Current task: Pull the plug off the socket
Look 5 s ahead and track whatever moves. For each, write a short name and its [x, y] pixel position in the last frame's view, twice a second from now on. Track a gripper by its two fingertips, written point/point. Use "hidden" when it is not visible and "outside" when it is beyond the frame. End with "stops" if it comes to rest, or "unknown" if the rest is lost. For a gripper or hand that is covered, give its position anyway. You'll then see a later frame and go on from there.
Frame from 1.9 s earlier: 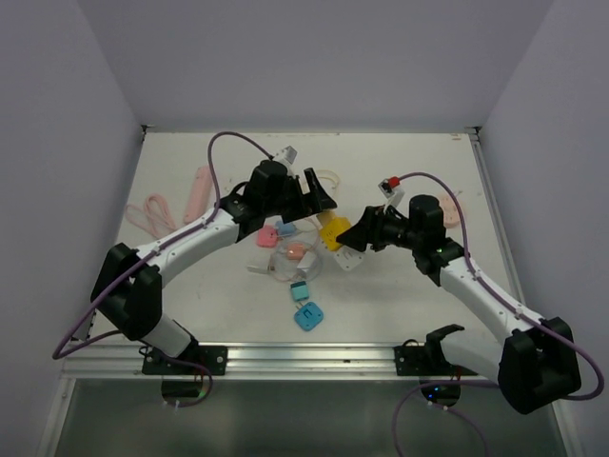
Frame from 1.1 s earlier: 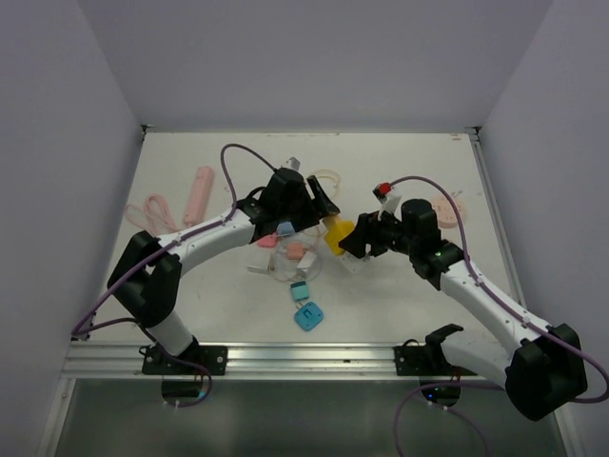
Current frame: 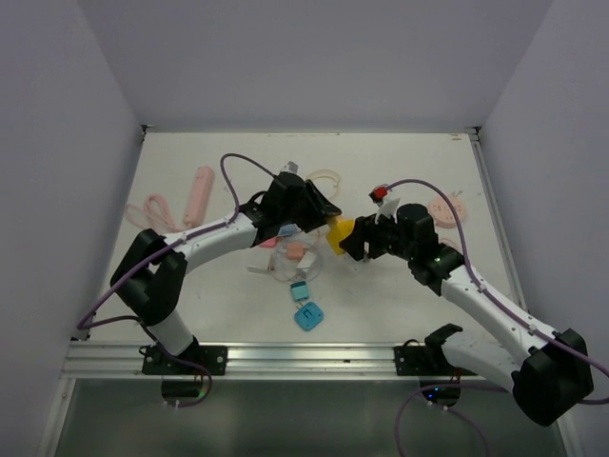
yellow cube socket: [343, 237] [348, 254] [347, 253] [346, 245] [342, 225] [338, 199] [338, 202] [337, 202] [337, 205] [341, 209] [346, 208]
small yellow charger plug: [332, 220] [288, 175] [288, 196] [288, 225] hidden hidden [298, 231] stops
white square plug adapter: [356, 259] [362, 272] [360, 273] [355, 269] [347, 248] [339, 223] [338, 223] [339, 223] [340, 232] [345, 249] [345, 259]
thin yellow cable: [317, 189] [296, 188] [296, 192] [299, 193] stops
robot's left gripper: [326, 218]/[336, 209] [281, 176]/[290, 166] [283, 191]/[294, 184] [272, 219]/[288, 215] [272, 205]/[299, 206] [299, 206]/[325, 225] [327, 225]/[348, 251] [328, 221]/[344, 241] [337, 230]/[338, 232] [337, 244]/[339, 247] [349, 266]/[351, 269]
robot's right gripper: [341, 244]/[358, 236] [347, 259]/[363, 251] [347, 258]/[363, 252] [343, 248]/[361, 247] [341, 226]/[359, 230] [335, 200]/[352, 209] [335, 202]/[350, 214] [334, 202]/[349, 215] [336, 205]/[350, 218] [333, 215]/[347, 230] [342, 201]/[355, 217]

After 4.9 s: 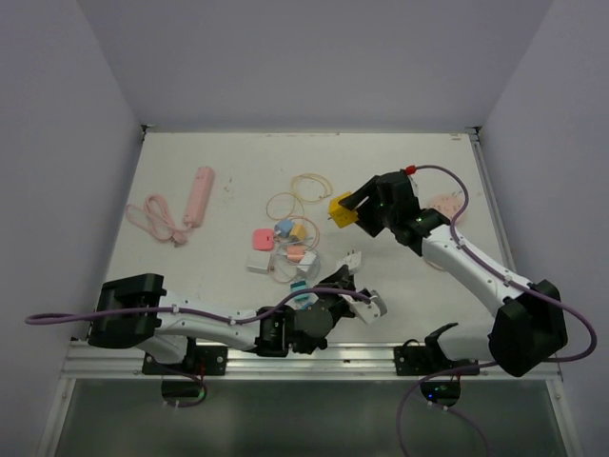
yellow cube socket: [344, 210] [356, 203] [364, 211] [372, 211] [376, 207] [374, 197] [380, 192] [386, 193] stops
white square plug adapter: [349, 262] [331, 250] [313, 246] hidden [313, 245] stops
robot's left gripper: [350, 267]/[352, 270] [327, 251]/[330, 254] [300, 240]/[304, 243] [290, 244]/[307, 257] [250, 210]/[283, 220] [190, 216]/[224, 214] [186, 215]/[221, 213] [184, 213]/[219, 211] [177, 211]/[213, 207] [132, 201]/[174, 192] [66, 220]/[113, 204]
robot's right gripper: [342, 203]/[354, 219] [355, 195]/[367, 210] [362, 205]/[376, 218] [368, 208]/[382, 219] [374, 206]/[389, 217] [371, 190]/[383, 200] [375, 191]/[390, 203] [384, 193]/[400, 207] [402, 178]/[425, 192] [473, 162]/[508, 182] [504, 197]/[550, 211]

